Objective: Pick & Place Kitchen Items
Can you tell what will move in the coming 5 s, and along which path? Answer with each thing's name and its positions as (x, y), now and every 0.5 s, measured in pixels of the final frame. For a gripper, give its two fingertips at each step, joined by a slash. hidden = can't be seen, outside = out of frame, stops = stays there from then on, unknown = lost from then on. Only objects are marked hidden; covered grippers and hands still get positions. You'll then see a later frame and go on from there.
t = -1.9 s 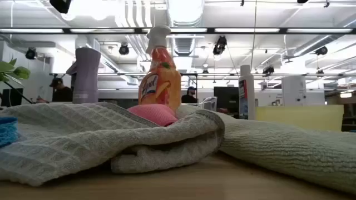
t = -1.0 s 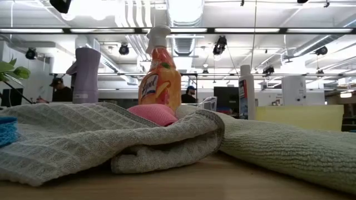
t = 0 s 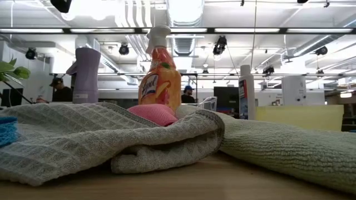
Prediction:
orange Lysol spray bottle: (160, 86) (160, 86) (160, 86) (160, 86) (160, 86) (160, 86) (160, 86) (160, 86) (161, 85) (162, 85) (151, 62)
robot's left gripper: outside (85, 2)/outside (95, 18)/(93, 14) (97, 19)/(92, 9) (98, 16)/(93, 6) (100, 12)/(95, 2) (100, 9)/outside (100, 9)/outside (100, 9)/outside (100, 9)/outside (101, 6)/outside
robot's right gripper: outside outside (242, 16)/(241, 24) (213, 20)/(215, 24) (204, 49)/(206, 52) (175, 6)/(180, 24) (159, 10)/(166, 28) (150, 24)/(159, 40) (152, 38)/(156, 45) (155, 38)/(157, 41) (156, 6)/(157, 10)

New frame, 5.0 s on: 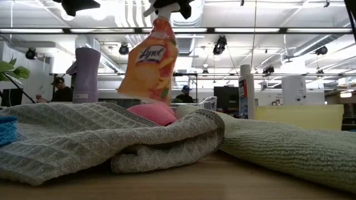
orange Lysol spray bottle: (151, 62) (140, 64) (170, 57) (188, 71) (186, 87) (184, 92) stops
purple spray bottle: (86, 88) (78, 88) stops
robot's left gripper: (101, 6)/outside outside outside outside outside outside outside outside (106, 9)/outside (103, 25)/(96, 16) (94, 41)/(90, 36)
robot's right gripper: (156, 6)/(157, 10) (150, 9)/(151, 13) (190, 10)/(192, 13) (191, 33)/(193, 34) (179, 55)/(181, 57) (177, 62)/(179, 64) (174, 53)/(179, 59) (156, 6)/(159, 17) outside outside outside

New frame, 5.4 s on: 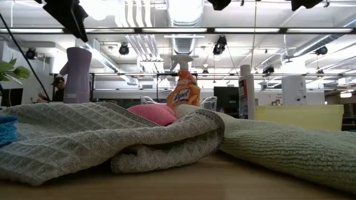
purple spray bottle: (77, 88) (78, 88) (79, 88) (79, 87) (79, 86) (89, 78) (122, 57) (138, 58) (149, 75) (154, 86) (154, 93)
robot's left gripper: (87, 42)/(79, 39) (85, 47)/(76, 44) (86, 56)/(77, 53) (86, 66)/(76, 62) (87, 71)/(77, 68) (89, 63)/(83, 60) (114, 37)/(113, 33) (127, 42)/(130, 41) (142, 58)/(147, 58) (149, 71)/(153, 71) (150, 79)/(154, 79)

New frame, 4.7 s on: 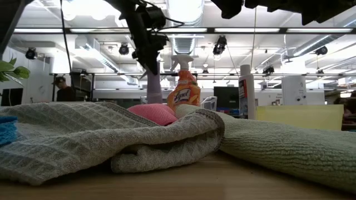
purple spray bottle: (154, 89) (154, 95) (156, 96) stops
robot's left gripper: (151, 74)/(154, 74) (151, 81)/(154, 81) (151, 82)/(155, 81) (148, 74)/(153, 73) (152, 31)/(155, 25) (131, 25)/(131, 16) (122, 42)/(120, 34) (121, 45)/(119, 38) stops
robot's right gripper: outside outside outside outside outside outside (220, 5)/(220, 20) (232, 22)/(238, 33) (235, 50)/(244, 57) (237, 65)/(247, 72) (238, 80)/(248, 84)

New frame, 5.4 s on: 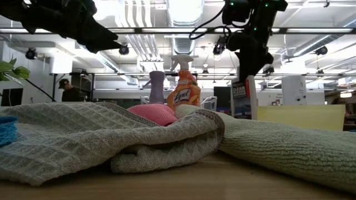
white cleaner bottle: (244, 99) (224, 86) (190, 61) (197, 62) (211, 70) (211, 83) (207, 97) (207, 101) stops
robot's left gripper: (121, 46)/(117, 39) (121, 46)/(117, 39) (121, 49)/(118, 42) (121, 49)/(118, 42) (122, 47)/(118, 40) (122, 47)/(118, 40) (121, 48)/(118, 40) (121, 48)/(118, 40) (121, 48)/(118, 40) (122, 46)/(119, 38) (117, 33)/(113, 24)
robot's right gripper: (242, 82)/(245, 83) (227, 63)/(230, 66) (197, 41)/(199, 45) (215, 46)/(218, 49) (220, 56)/(224, 57) (211, 70)/(214, 70) (206, 85)/(209, 85) (205, 89)/(208, 90) (201, 86)/(209, 88) (196, 59)/(205, 61) (188, 7)/(195, 15)

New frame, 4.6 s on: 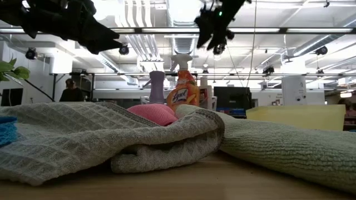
light green towel: (281, 144) (281, 144) (281, 144) (281, 144) (281, 144) (281, 144) (281, 144) (281, 144) (277, 139) (267, 103) (253, 100)
robot's left gripper: (122, 45)/(119, 37) (112, 32)/(107, 23) (91, 34)/(84, 22) (96, 48)/(89, 36) (98, 55)/(91, 44) (99, 57)/(93, 47) (98, 58)/(93, 48) (97, 66)/(91, 56) (95, 72)/(89, 63) stops
robot's right gripper: (197, 48)/(206, 50) outside/(195, 9) outside outside/(218, 4) (213, 3)/(206, 23) (205, 57)/(200, 68) (227, 104)/(216, 106) (228, 128)/(219, 124) (232, 115)/(232, 115) (224, 19)/(224, 19) outside

